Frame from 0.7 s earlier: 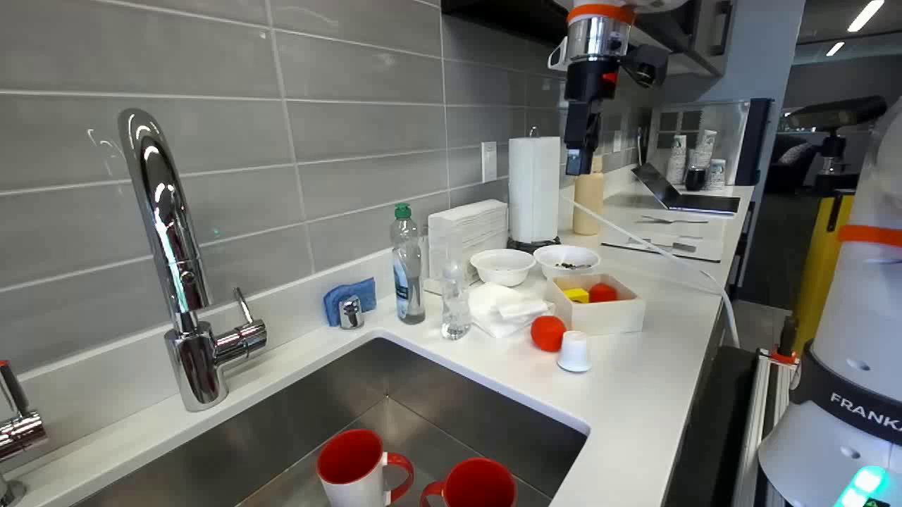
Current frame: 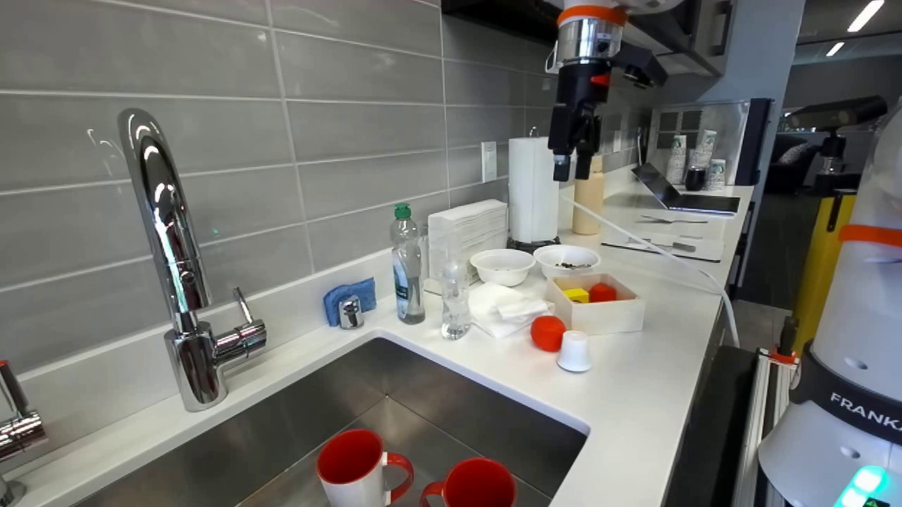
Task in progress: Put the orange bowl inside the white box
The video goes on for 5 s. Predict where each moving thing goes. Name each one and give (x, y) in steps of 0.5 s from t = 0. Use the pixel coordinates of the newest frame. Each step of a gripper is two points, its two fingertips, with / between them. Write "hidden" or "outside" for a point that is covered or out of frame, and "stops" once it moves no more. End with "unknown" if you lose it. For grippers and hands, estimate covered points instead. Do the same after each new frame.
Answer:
small orange bowl: (548, 334) (548, 334) (548, 334) (548, 334) (548, 334) (548, 334) (546, 333) (543, 331) (535, 322) (520, 294) (532, 270)
gripper: (581, 180)/(562, 182) (582, 213)/(543, 220) (563, 237)/(516, 246) (567, 272)/(518, 283) (561, 305)/(511, 315) (554, 332)/(504, 341) (556, 331)/(507, 337) (545, 337)/(523, 340) (525, 332)/(525, 332) (501, 306)/(501, 306) (518, 264)/(518, 264)

